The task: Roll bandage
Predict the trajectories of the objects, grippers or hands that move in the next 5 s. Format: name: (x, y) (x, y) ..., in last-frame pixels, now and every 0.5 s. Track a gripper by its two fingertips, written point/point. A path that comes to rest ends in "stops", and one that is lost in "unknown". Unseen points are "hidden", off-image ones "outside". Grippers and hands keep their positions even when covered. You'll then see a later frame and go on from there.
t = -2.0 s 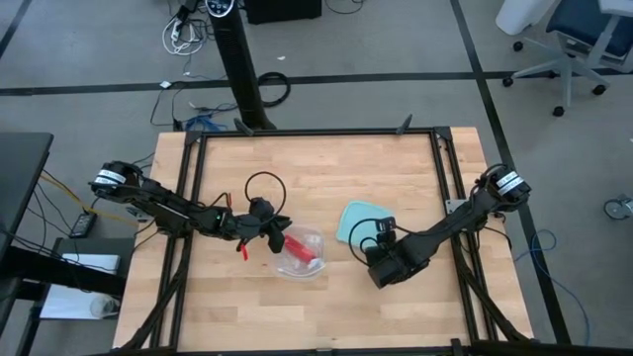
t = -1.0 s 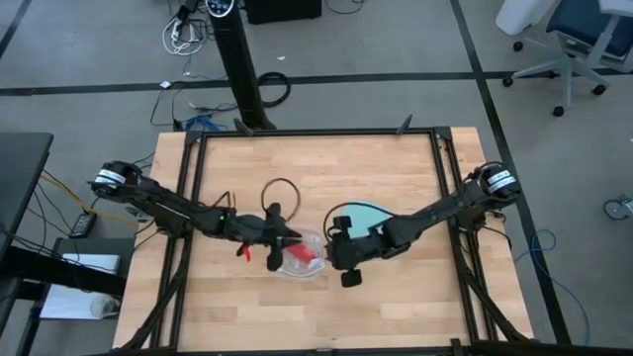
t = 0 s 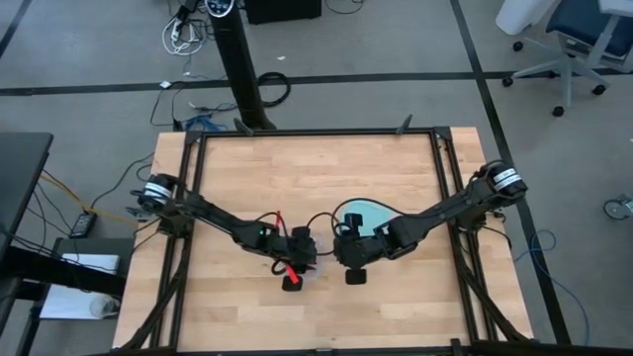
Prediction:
robot's left gripper: (315, 263)/(315, 268) (313, 262)/(312, 267) (307, 259)/(306, 264) (314, 257)/(313, 263) (329, 278)/(328, 284) (293, 229)/(294, 234) (290, 228)/(291, 232) (303, 206)/(304, 210) (319, 211)/(320, 215) (326, 210)/(327, 214) (321, 213)/(322, 217)
robot's right gripper: (335, 254)/(335, 245) (339, 252)/(340, 243) (340, 251)/(341, 242) (353, 248)/(354, 239) (359, 255)/(361, 247) (365, 255)/(366, 246) (377, 240)/(379, 232) (392, 229)/(395, 222) (389, 223)/(393, 218) (387, 218)/(392, 215) (385, 214)/(389, 211)

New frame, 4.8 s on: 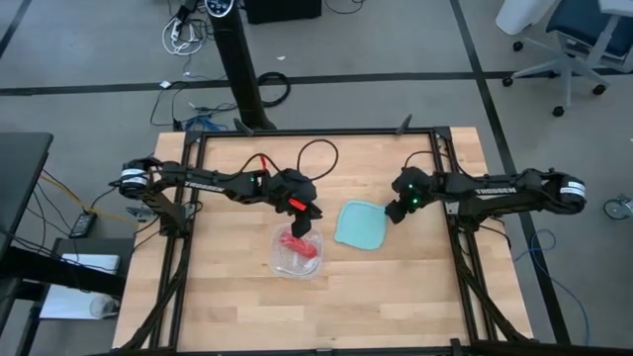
teal container lid: (361, 224) (358, 229) (359, 234) (360, 236) (360, 236) (358, 238) (355, 240) (351, 235) (346, 230) (346, 228) (349, 220)
robot's left gripper: (322, 213)/(322, 217) (321, 212)/(322, 216) (317, 214)/(317, 218) (315, 215)/(315, 219) (314, 215)/(315, 219) (314, 214)/(315, 218) (311, 215)/(311, 219) (313, 214)/(313, 218) (328, 206)/(328, 214) (336, 209)/(337, 219) (339, 215)/(339, 216)
robot's right gripper: (386, 213)/(390, 210) (382, 217)/(385, 214) (379, 214)/(379, 214) (377, 214)/(379, 213) (375, 213)/(379, 212) (368, 216)/(372, 215) (369, 217)/(369, 217) (365, 215)/(365, 215) (360, 209)/(360, 209) (356, 205)/(356, 205) (362, 200)/(362, 199)

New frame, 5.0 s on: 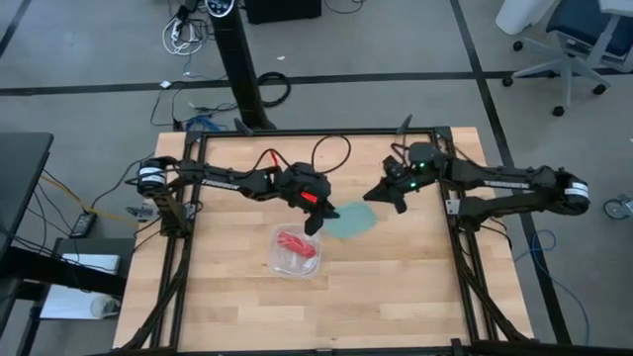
teal container lid: (349, 220) (351, 242) (350, 266) (348, 272) (328, 245) (309, 234) (300, 239) (295, 245) (299, 244) (302, 243) (305, 244)
robot's left gripper: (339, 215)/(339, 216) (340, 231)/(339, 232) (337, 253)/(337, 254) (332, 278)/(331, 279) (312, 239)/(312, 240) (293, 236)/(293, 237) (279, 242)/(278, 243) (278, 244)/(277, 244) (278, 240)/(278, 241) (285, 238)/(285, 238) (285, 238)/(285, 239)
robot's right gripper: (362, 200)/(362, 199) (379, 208)/(379, 206) (379, 227)/(379, 225) (375, 248)/(375, 247) (368, 251)/(368, 250) (361, 261)/(361, 260) (348, 266)/(348, 262) (331, 253)/(331, 250) (333, 258)/(331, 253) (327, 255)/(323, 250) (319, 251)/(316, 247)

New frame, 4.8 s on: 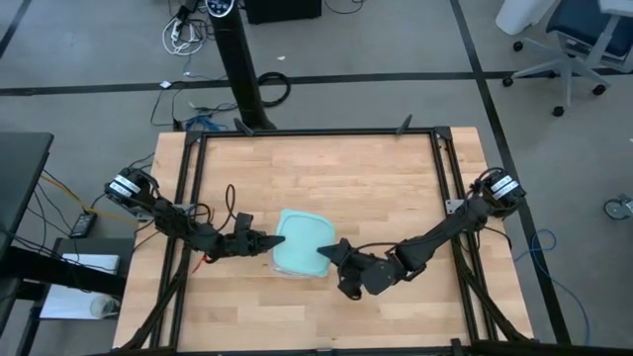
teal container lid: (304, 242) (307, 247) (311, 252) (312, 253) (307, 250) (303, 253) (297, 253) stops
robot's left gripper: (285, 238)/(285, 238) (285, 236)/(285, 239) (277, 225)/(278, 236) (274, 240)/(275, 251) (283, 248)/(285, 260) (282, 248)/(285, 260) (278, 247)/(281, 258) (279, 254)/(282, 265) (280, 254)/(283, 265) (279, 256)/(282, 267) (278, 251)/(282, 261)
robot's right gripper: (322, 255)/(318, 250) (316, 247)/(316, 247) (323, 244)/(323, 244) (321, 254)/(321, 254) (318, 252)/(318, 252) (314, 255)/(314, 255) (305, 254)/(305, 254) (305, 253)/(305, 253) (303, 251)/(302, 250) (307, 254)/(307, 254) (310, 259)/(309, 259)

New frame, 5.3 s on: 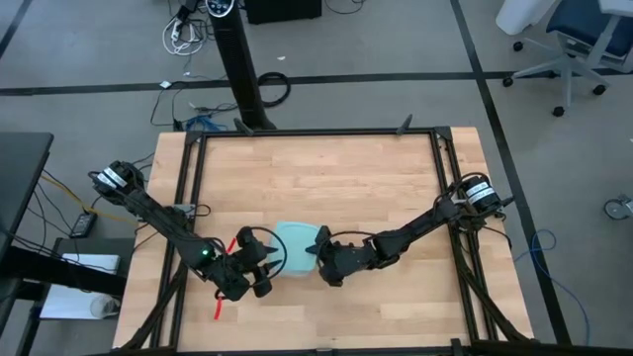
robot's left gripper: (278, 250)/(282, 261) (278, 248)/(282, 258) (275, 241)/(279, 251) (274, 241)/(279, 250) (274, 236)/(279, 246) (275, 243)/(280, 252) (280, 244)/(284, 254) (280, 244)/(284, 254) (281, 243)/(286, 252) (282, 242)/(287, 252) (286, 237)/(291, 247)
robot's right gripper: (307, 251)/(307, 251) (309, 247)/(309, 247) (305, 246)/(305, 246) (305, 245)/(305, 244) (301, 245)/(301, 244) (305, 247)/(305, 247) (311, 254)/(308, 251) (315, 255)/(310, 249) (324, 254)/(319, 247) (336, 251)/(332, 242) (336, 245)/(335, 235)

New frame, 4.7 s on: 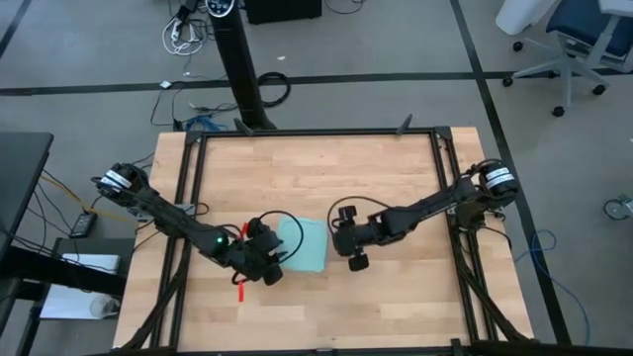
robot's left gripper: (284, 242)/(288, 252) (294, 240)/(297, 250) (300, 237)/(303, 248) (287, 255)/(289, 267) (265, 246)/(267, 257) (266, 237)/(269, 247) (269, 242)/(270, 253) (273, 242)/(273, 253) (273, 243)/(273, 254) (264, 241)/(264, 251) (270, 232)/(272, 243)
robot's right gripper: (337, 245)/(335, 235) (336, 244)/(336, 234) (345, 251)/(346, 242) (345, 258)/(347, 249) (332, 253)/(335, 245) (330, 249)/(334, 242) (332, 244)/(335, 238) (321, 246)/(324, 239) (325, 256)/(328, 248) (327, 255)/(330, 248) (333, 247)/(336, 239)

